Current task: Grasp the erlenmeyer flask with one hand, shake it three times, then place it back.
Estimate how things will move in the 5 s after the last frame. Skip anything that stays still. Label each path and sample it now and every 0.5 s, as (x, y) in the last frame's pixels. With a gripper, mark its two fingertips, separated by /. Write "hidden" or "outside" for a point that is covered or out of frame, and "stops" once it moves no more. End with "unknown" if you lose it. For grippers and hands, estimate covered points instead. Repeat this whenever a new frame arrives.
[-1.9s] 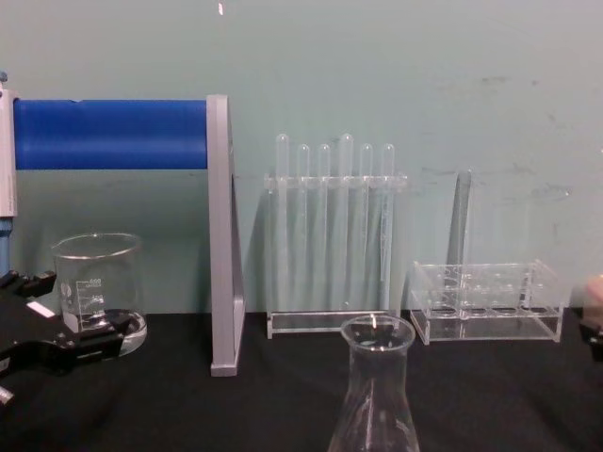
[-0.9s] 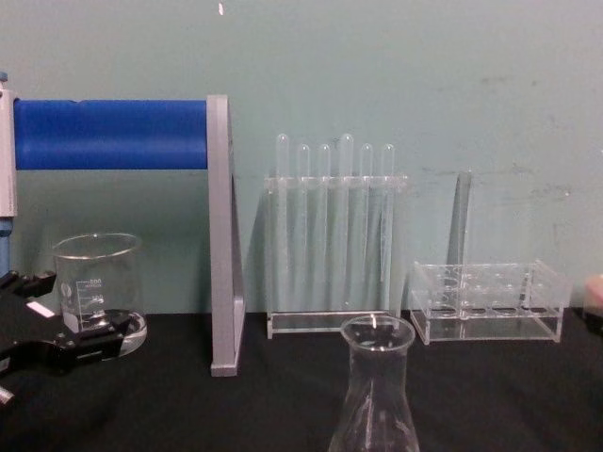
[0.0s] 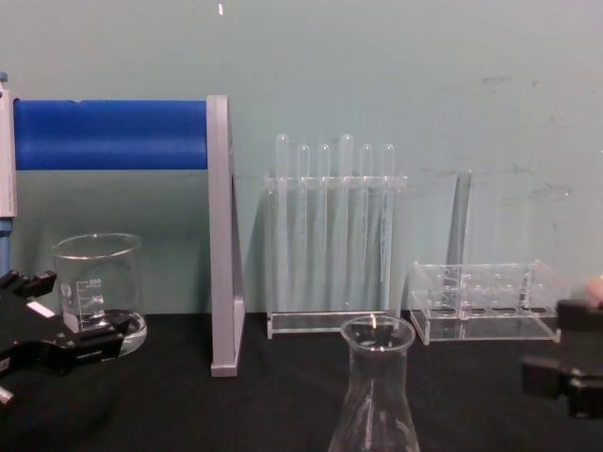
glass erlenmeyer flask: (375, 429) (375, 429) (375, 429) (375, 429) (375, 429) (375, 429) (375, 429) (376, 427) (375, 424) (400, 401) (464, 347)
robot's right gripper: (527, 367)/(562, 309) (453, 391)/(482, 327) (380, 392)/(415, 333) (344, 384)/(382, 330) (341, 387)/(380, 333) (342, 386)/(381, 332) (342, 384)/(379, 333) (350, 370)/(370, 344) (352, 369)/(369, 345) (348, 344)/(367, 321) (419, 222)/(450, 210)

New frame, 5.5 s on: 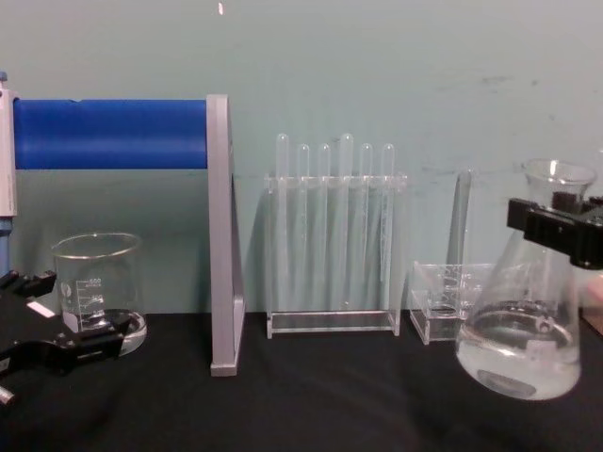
glass erlenmeyer flask: (529, 293) (419, 313) (327, 332) (429, 315) (601, 304) (515, 315) (362, 335) (474, 302) (601, 298) (517, 314) (375, 325)
robot's right gripper: (516, 208)/(553, 200) (458, 215)/(494, 204) (298, 248)/(335, 229) (404, 230)/(439, 216) outside (525, 234)/(561, 223) (343, 252)/(376, 235) (452, 227)/(485, 214) outside (492, 235)/(526, 222) (329, 248)/(361, 230)

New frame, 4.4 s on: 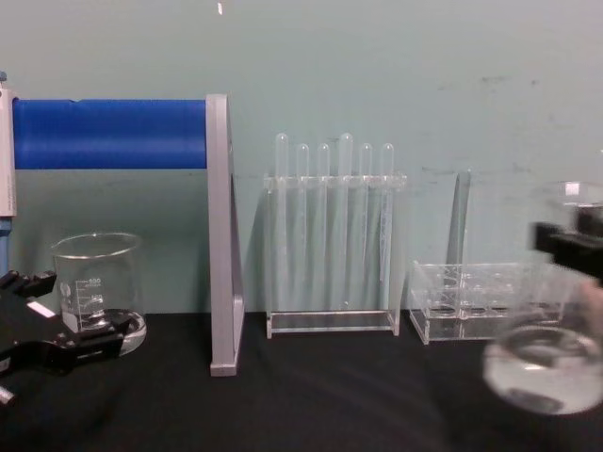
glass erlenmeyer flask: (555, 310) (364, 329) (422, 313) (492, 313) (562, 313) (423, 334) (412, 338) (414, 352) (417, 372) (418, 408) (421, 425)
robot's right gripper: (546, 231)/(581, 220) (341, 247)/(373, 230) (395, 235)/(427, 220) outside (558, 233)/(594, 222) (403, 254)/(435, 238) (391, 257)/(422, 241) (391, 259)/(422, 243) (394, 296)/(423, 277) (394, 344)/(420, 321) (395, 366)/(420, 341)

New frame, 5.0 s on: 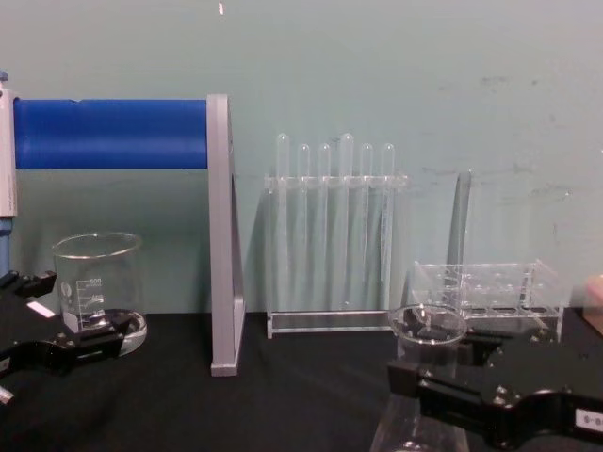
robot's right gripper: (395, 366)/(420, 341) (395, 375)/(419, 349) (396, 382)/(420, 356) (396, 383)/(420, 357) (396, 383)/(420, 357) (386, 396)/(428, 351) (382, 403)/(435, 344) (382, 402)/(435, 344) (424, 410)/(474, 349) (531, 390)/(582, 338) (573, 314)/outside

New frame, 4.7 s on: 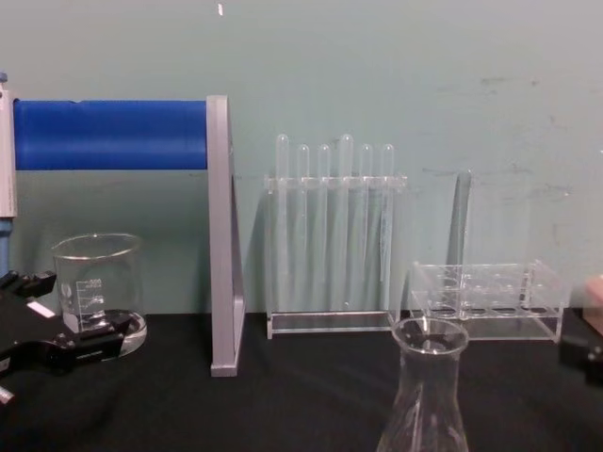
robot's right gripper: (563, 350)/outside (566, 314)/outside (546, 346)/outside stops

